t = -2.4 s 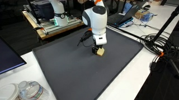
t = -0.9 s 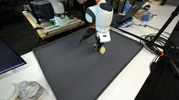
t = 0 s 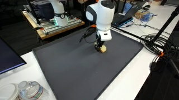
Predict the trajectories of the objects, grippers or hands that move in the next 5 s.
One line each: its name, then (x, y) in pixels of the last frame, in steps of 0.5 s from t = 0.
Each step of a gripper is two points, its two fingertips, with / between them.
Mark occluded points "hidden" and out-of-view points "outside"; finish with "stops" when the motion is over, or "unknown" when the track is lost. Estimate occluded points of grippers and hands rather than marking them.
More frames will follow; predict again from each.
wooden violin-shaped toy: (101, 47) (103, 43) (101, 48) stops
gripper: (98, 51)/(100, 48) (96, 50)/(101, 44) (94, 50)/(101, 44) (92, 51)/(99, 45) (96, 44)/(103, 40) (100, 38)/(105, 37) (104, 37)/(108, 37) (103, 38)/(107, 38) (106, 37)/(109, 39) (108, 37)/(110, 40) (110, 38)/(112, 40)

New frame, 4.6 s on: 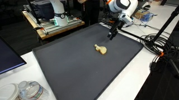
gripper: (109, 37)/(111, 40) (110, 39)/(112, 41) (107, 39)/(110, 40) (103, 35)/(107, 35) (98, 34)/(104, 33) (95, 34)/(101, 31) (91, 35)/(97, 30) (90, 35)/(96, 30) (87, 37)/(94, 32) (85, 40)/(92, 34) (85, 41)/(93, 35)

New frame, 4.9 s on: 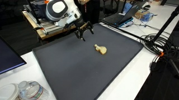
gripper: (85, 41)/(93, 34) (84, 44)/(93, 37) (87, 45)/(96, 38) (91, 47)/(100, 41) (92, 49)/(101, 43) (95, 48)/(102, 43) (101, 46)/(107, 41) (107, 45)/(108, 40) (110, 44)/(107, 39) (112, 42)/(105, 38) (111, 39)/(102, 36)

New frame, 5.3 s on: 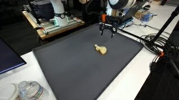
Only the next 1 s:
gripper: (111, 37)/(102, 35) (109, 32)/(100, 31) (108, 27)/(99, 26)

